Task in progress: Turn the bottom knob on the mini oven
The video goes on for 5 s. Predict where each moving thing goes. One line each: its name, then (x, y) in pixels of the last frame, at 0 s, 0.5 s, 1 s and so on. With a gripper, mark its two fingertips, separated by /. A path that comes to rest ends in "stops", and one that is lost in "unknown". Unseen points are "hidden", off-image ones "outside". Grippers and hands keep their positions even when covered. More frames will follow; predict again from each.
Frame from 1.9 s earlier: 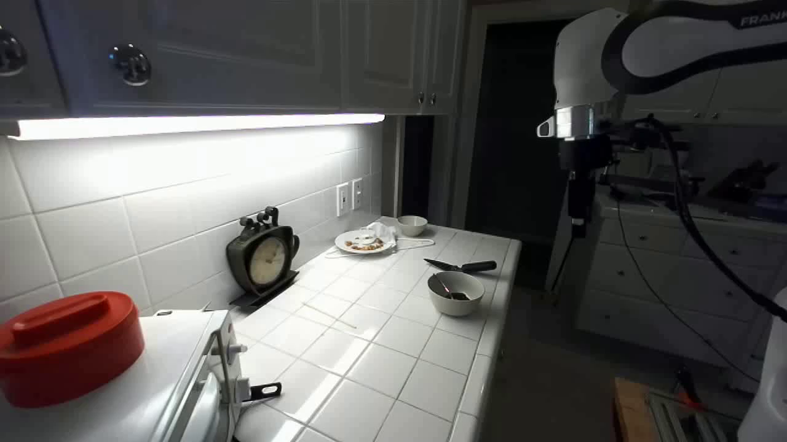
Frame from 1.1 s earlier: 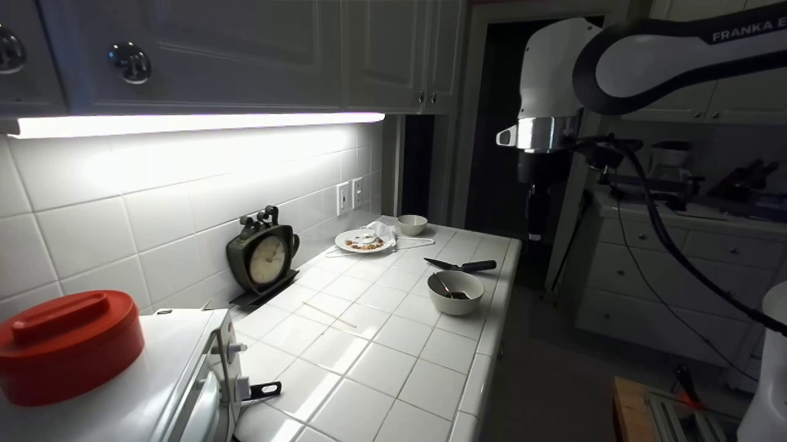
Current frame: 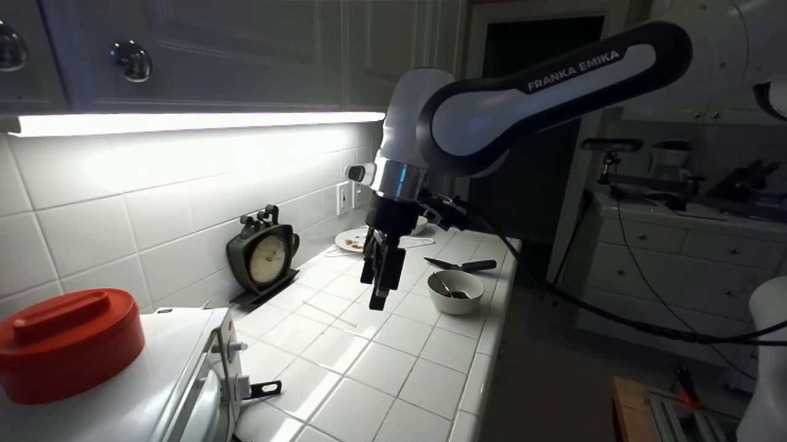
gripper: (368, 284)/(376, 308) (324, 307)/(324, 333) (307, 327)/(296, 353) (304, 338)/(288, 366) (300, 338)/(285, 365) (279, 345)/(266, 373) (263, 364)/(257, 381) (251, 373)/(248, 384) stops

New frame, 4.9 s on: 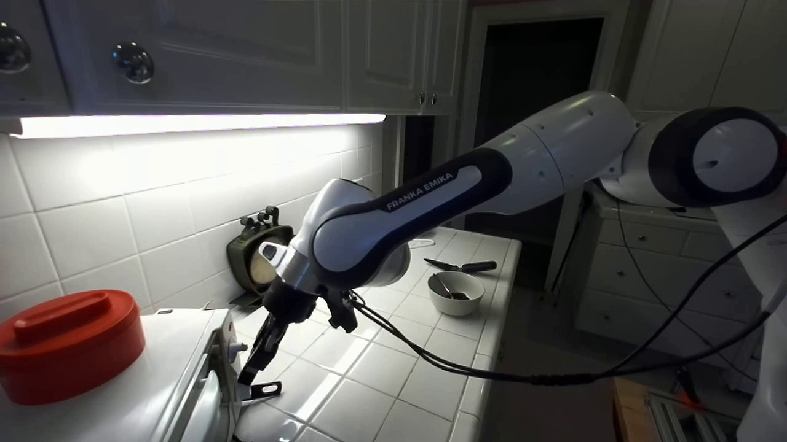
white oven knob: (242, 389) (250, 384) (253, 378) (254, 372) (254, 369) stops
red round lidded container: (70, 347) (84, 337) (92, 331) (96, 326) stops
gripper: (247, 377)/(246, 382) (256, 372)/(254, 375) (260, 366)/(258, 368) (261, 361)/(259, 362) (261, 359)/(259, 359) (263, 360)/(260, 359) (263, 362)/(260, 360) (271, 365)/(260, 360) (278, 356)/(256, 354) (275, 337)/(256, 342) (275, 312)/(258, 327)

